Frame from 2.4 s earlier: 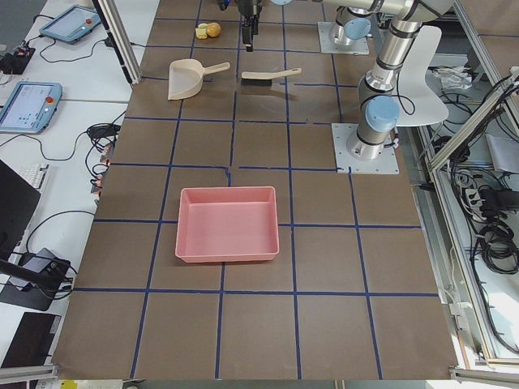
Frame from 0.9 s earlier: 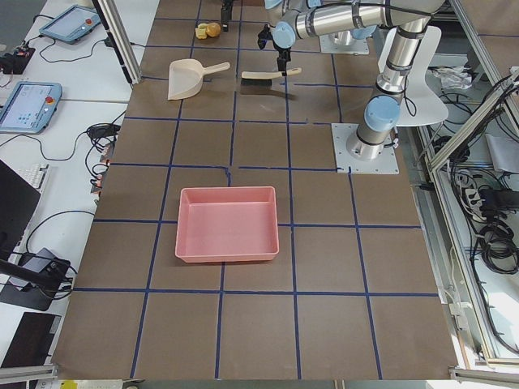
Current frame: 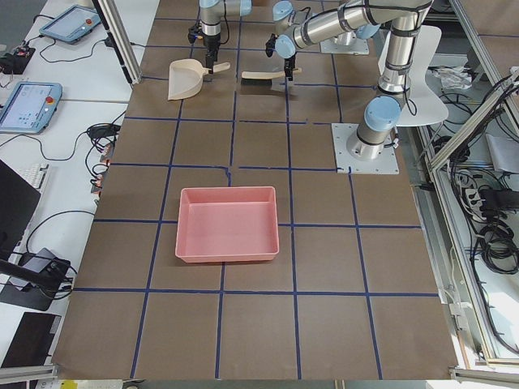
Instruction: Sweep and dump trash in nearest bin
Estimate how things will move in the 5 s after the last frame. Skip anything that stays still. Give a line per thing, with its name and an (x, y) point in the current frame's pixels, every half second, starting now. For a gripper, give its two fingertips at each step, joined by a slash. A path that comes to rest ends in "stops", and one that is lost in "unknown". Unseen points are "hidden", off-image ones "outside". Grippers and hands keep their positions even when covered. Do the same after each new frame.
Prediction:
beige dustpan: (191, 78) (191, 78) (191, 70) (190, 60) (199, 40) (209, 21) (217, 2) hidden hidden hidden hidden
beige hand brush with black bristles: (266, 77) (266, 77) (266, 73) (265, 69) (250, 59) (235, 49) (221, 40) (214, 39) (206, 38) stops
robot's left gripper: (290, 80)/(292, 71) (290, 78)/(292, 69) (290, 76)/(291, 72) (289, 73)/(290, 70) (285, 64)/(286, 61) (270, 52)/(269, 49) (247, 36)/(246, 33) (232, 30)/(230, 27) (223, 30)/(221, 27) (228, 32)/(226, 30) (231, 34)/(230, 32)
robot's right gripper: (211, 73)/(215, 61) (214, 75)/(217, 66) (216, 75)/(217, 71) (215, 58)/(216, 54) (222, 25)/(223, 22) outside outside outside outside outside outside

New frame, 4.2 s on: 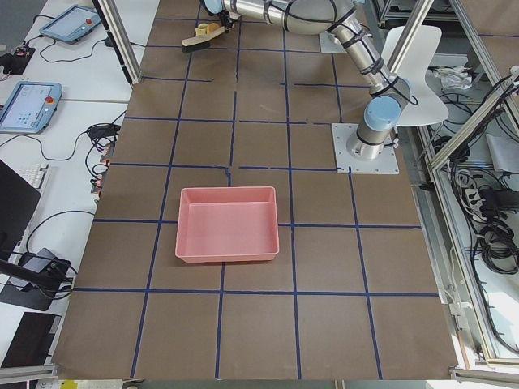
beige hand brush with black bristles: (204, 38) (206, 38) (209, 37) (211, 37) (212, 35) (214, 33) (219, 29) (225, 25) (232, 23) (230, 19) (235, 28)
orange-brown round food item: (213, 30) (213, 30) (213, 29) (213, 29) (214, 28) (215, 26) (216, 23) (218, 19) (221, 16) (220, 14) hidden
yellow sponge piece: (201, 33) (201, 33) (201, 32) (201, 31) (202, 29) (204, 27) (207, 22) (211, 18) (214, 15) (212, 14) hidden
small pale bread piece: (203, 26) (203, 26) (203, 26) (203, 26) (204, 25) (205, 24) (208, 19) (211, 15) (213, 12) (212, 11) hidden
robot's left gripper: (224, 31)/(222, 29) (230, 34)/(228, 31) (231, 34)/(230, 31) (231, 36)/(231, 33) (231, 35)/(231, 33) (233, 39)/(234, 37) (237, 40)/(239, 38) (240, 38)/(242, 36) (241, 37)/(244, 35) (240, 31)/(243, 30) (252, 42)/(255, 41)

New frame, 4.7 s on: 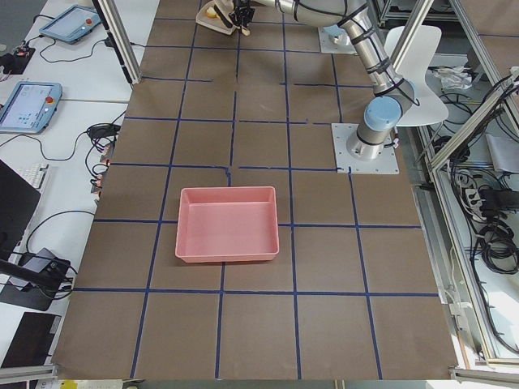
beige hand brush with black bristles: (229, 17) (241, 38) (254, 60) (262, 75) stops
robot's left gripper: (241, 34)/(244, 33) (267, 55)/(269, 53) (285, 73)/(286, 70) (288, 74)/(288, 71) (286, 73)/(286, 70) (286, 75)/(286, 72) (286, 76)/(286, 73) (286, 77)/(285, 71) (284, 78)/(283, 65) (262, 65)/(262, 50) (237, 57)/(241, 40)

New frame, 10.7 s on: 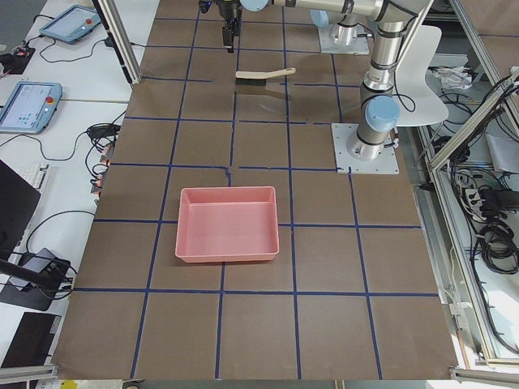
beige dustpan: hidden hidden hidden hidden (201, 10) (199, 36) (197, 62) (196, 76) stops
robot's right gripper: outside outside outside outside (216, 20)/(217, 17) (210, 54)/(211, 50) (218, 68)/(219, 64) (222, 70)/(222, 67) (222, 72)/(222, 69) (220, 73)/(220, 65) (210, 57)/(212, 47)

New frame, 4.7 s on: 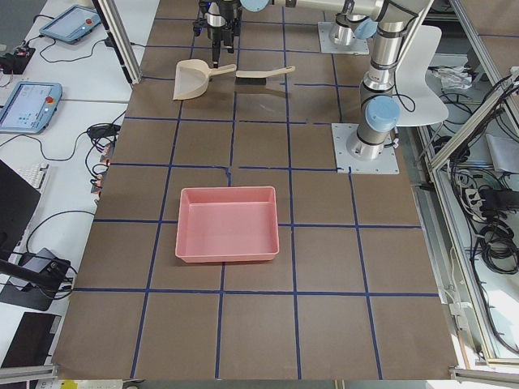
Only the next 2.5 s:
robot's right gripper: (217, 69)/(218, 59) (204, 37)/(206, 27) outside outside outside outside

